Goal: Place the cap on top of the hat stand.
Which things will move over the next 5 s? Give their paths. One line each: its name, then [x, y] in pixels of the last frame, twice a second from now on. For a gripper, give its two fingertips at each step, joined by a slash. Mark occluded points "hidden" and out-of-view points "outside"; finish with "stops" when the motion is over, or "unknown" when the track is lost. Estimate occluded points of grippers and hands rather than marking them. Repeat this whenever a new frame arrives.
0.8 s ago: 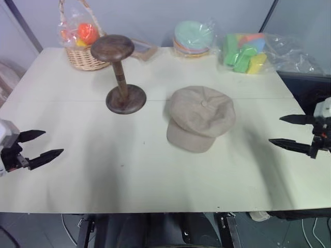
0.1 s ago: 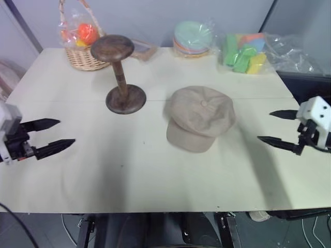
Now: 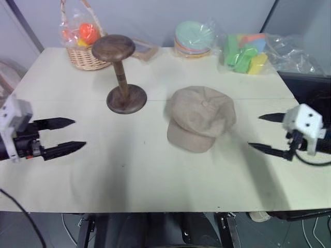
beige newsboy cap: [200, 118] [200, 118] [197, 118] [195, 112] [195, 106] [177, 29] [119, 50] [99, 65] [102, 69] [104, 69] [107, 68]
left gripper: [76, 121]/[87, 143] [117, 125]/[118, 150] [122, 126]/[122, 151] [122, 125]/[122, 149] [121, 120]/[123, 145] [60, 78]/[78, 97] outside outside [51, 105]/[72, 123] [80, 97]/[99, 119] [100, 88]/[112, 107]
right gripper: [258, 117]/[248, 143] [213, 132]/[203, 156] [199, 136]/[190, 158] [191, 119]/[184, 139] [194, 123]/[196, 131] [188, 40]/[190, 51] [133, 58]/[137, 67] [115, 76]/[118, 84] [130, 95]/[129, 109] [170, 98]/[167, 122] [197, 86]/[195, 113]

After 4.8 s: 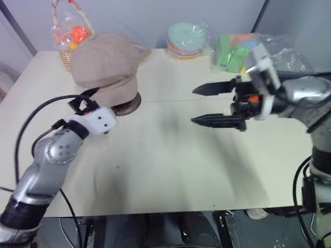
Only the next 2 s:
beige newsboy cap: [105, 69] [110, 66] [115, 64] stops
left gripper: [99, 88]/[113, 110] [101, 87]/[109, 103] [104, 87]/[106, 97] [100, 90]/[107, 106] [91, 97]/[107, 121]
right gripper: [192, 92]/[191, 120] [204, 76]/[201, 104] [216, 60]/[212, 88] [221, 59]/[214, 85] [223, 61]/[214, 86]

